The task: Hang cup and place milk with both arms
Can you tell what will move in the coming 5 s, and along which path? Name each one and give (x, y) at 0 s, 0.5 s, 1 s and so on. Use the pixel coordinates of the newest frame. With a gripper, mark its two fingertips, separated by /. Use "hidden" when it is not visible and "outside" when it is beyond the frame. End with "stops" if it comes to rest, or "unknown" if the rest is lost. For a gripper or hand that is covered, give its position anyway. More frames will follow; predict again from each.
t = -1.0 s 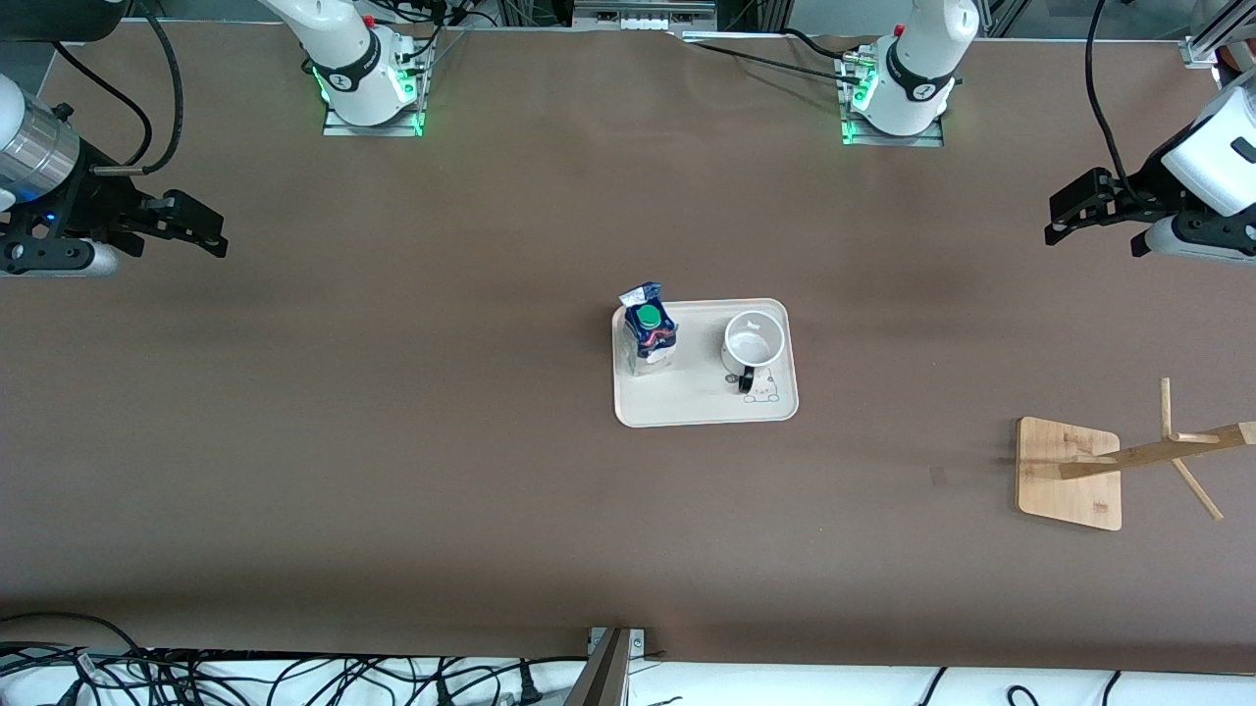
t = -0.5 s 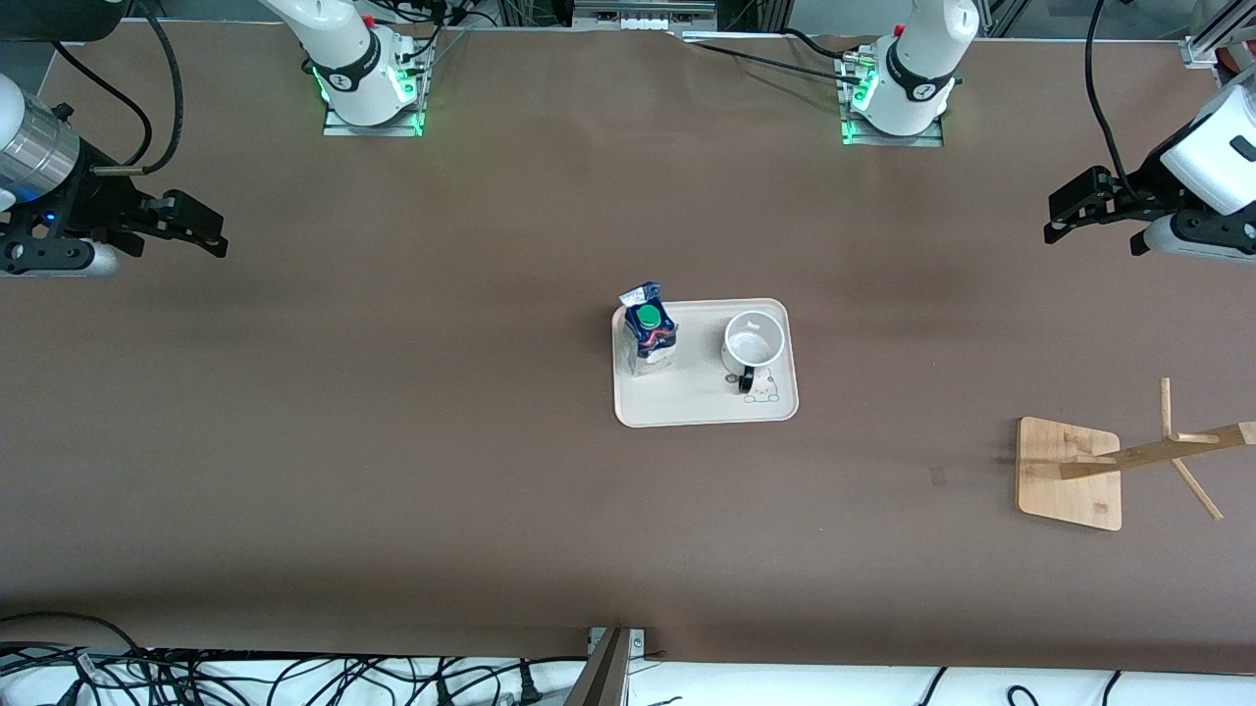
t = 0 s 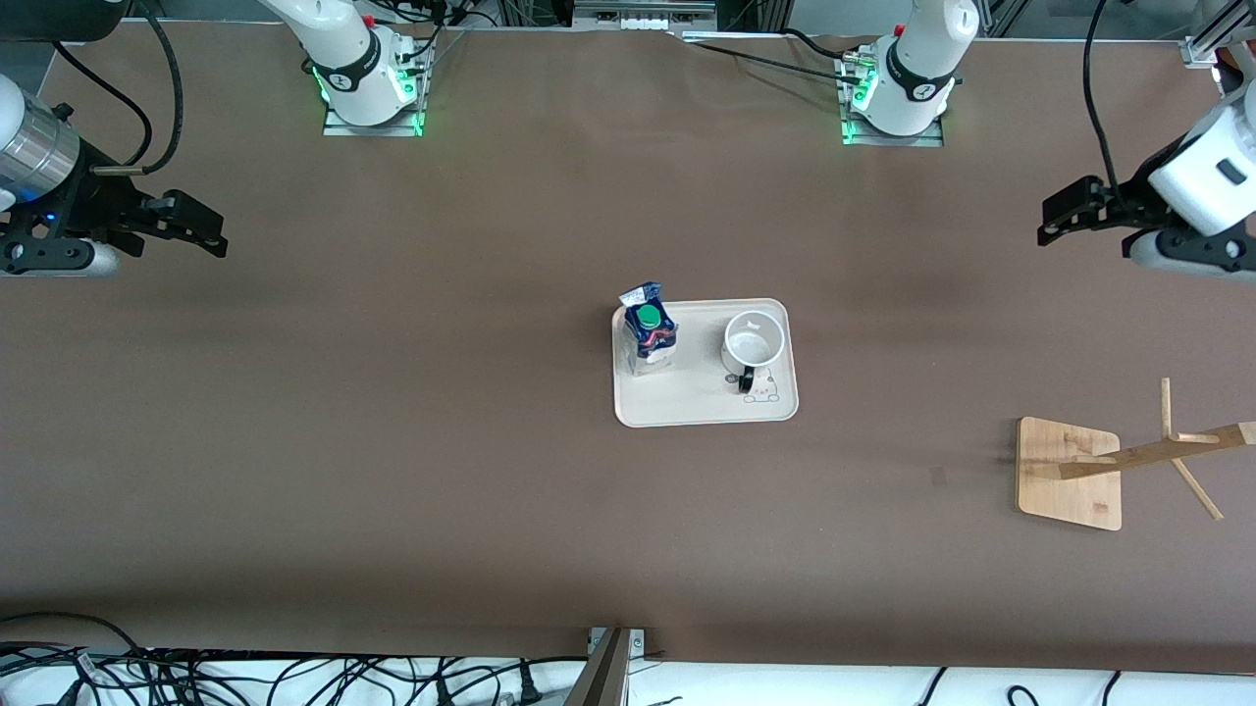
white smiley mug: (752, 343) (752, 343) (752, 343) (752, 343) (752, 343) (759, 346) (831, 350) (918, 361) (1004, 375) (1089, 388) (1126, 397)
robot's left gripper: (1041, 239)/(1119, 250) (973, 268)/(1045, 281) (822, 305)/(886, 307) (735, 325)/(793, 325) (713, 337)/(756, 338) (729, 340)/(735, 340) (781, 337)/(786, 336) (968, 352)/(973, 352) (1072, 356)/(1077, 356) (1087, 368)/(1093, 368) (1108, 372)/(1113, 372)
robot's right gripper: (143, 249)/(219, 251) (143, 249)/(219, 250) (143, 249)/(219, 250) (142, 249)/(219, 251) (142, 249)/(219, 251) (142, 249)/(219, 250) (150, 252)/(227, 252) (268, 240)/(341, 225) (471, 274)/(534, 244) (608, 303)/(663, 273) (626, 315)/(678, 288)

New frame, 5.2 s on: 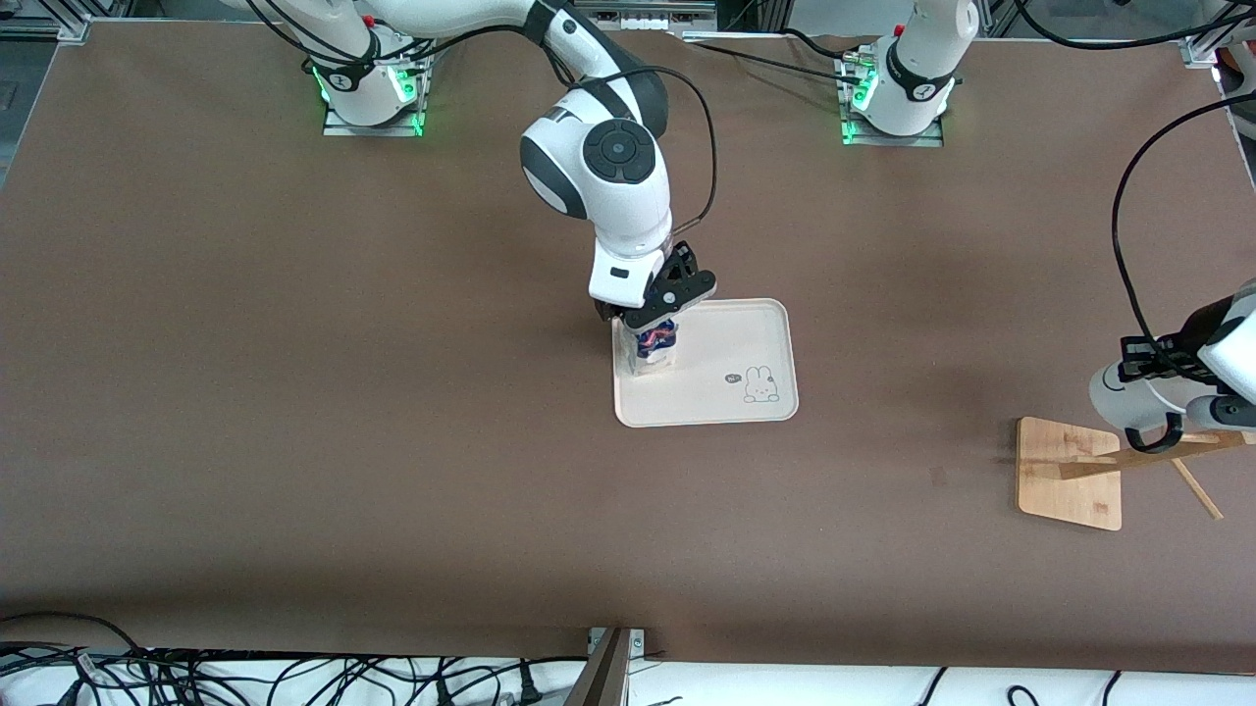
white smiley mug: (1134, 400) (1159, 393) (1168, 441) (1162, 467) (1152, 459) (1152, 459) (1152, 459) (1151, 456) stops
blue and white milk carton: (650, 328) (648, 335) (614, 355) (491, 381) (404, 387) (379, 379) (354, 370) (343, 367) stops
robot's left gripper: (1123, 375)/(1128, 375) (1150, 368)/(1156, 368) (1145, 370)/(1159, 371) (1112, 362)/(1178, 369) (1065, 351)/(1142, 363) (1070, 317)/(1155, 330) (1054, 269)/(1137, 278) (1051, 245)/(1132, 248) stops
robot's right gripper: (624, 319)/(674, 293) (638, 318)/(659, 307) (610, 325)/(633, 315) (464, 383)/(487, 374) (324, 385)/(344, 380) (303, 378)/(324, 375) (301, 376)/(327, 372) (284, 378)/(334, 370) (242, 385)/(303, 373) (191, 356)/(260, 342) (147, 276)/(222, 264)

